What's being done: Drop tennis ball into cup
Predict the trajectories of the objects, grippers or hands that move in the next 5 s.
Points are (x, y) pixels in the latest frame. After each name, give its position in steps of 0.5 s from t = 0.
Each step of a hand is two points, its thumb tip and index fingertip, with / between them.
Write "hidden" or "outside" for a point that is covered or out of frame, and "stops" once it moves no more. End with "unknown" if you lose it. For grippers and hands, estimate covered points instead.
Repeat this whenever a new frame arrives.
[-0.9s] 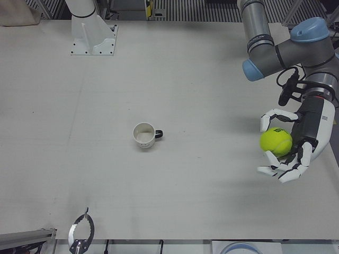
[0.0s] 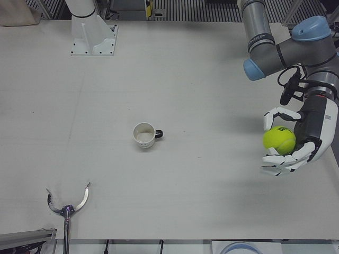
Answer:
yellow tennis ball: (279, 141) (226, 130) (183, 121) (162, 118) (173, 126) (235, 151) (225, 144) (215, 137) (202, 130) (172, 122) (149, 116)
white robot hand: (266, 130)/(263, 159) (216, 117)/(200, 142) (175, 108)/(150, 128) (156, 105)/(130, 122) (167, 114)/(145, 130) (226, 140)/(214, 161) (216, 133)/(202, 152) (207, 125)/(189, 142) (194, 118)/(174, 133) (167, 111)/(146, 122) (147, 105)/(125, 114)

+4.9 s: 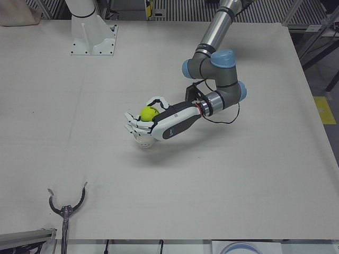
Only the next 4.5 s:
yellow tennis ball: (149, 115) (148, 116) (147, 117) (144, 118) (137, 120) (136, 119) hidden hidden hidden (142, 131)
white robot hand: (147, 105)/(126, 113) (146, 106)/(125, 115) (145, 107)/(125, 116) (142, 108)/(122, 118) (134, 110)/(113, 121) (132, 109)/(109, 134) (131, 106)/(108, 139) (130, 102)/(108, 140) (129, 98)/(108, 141) (135, 95)/(111, 144)

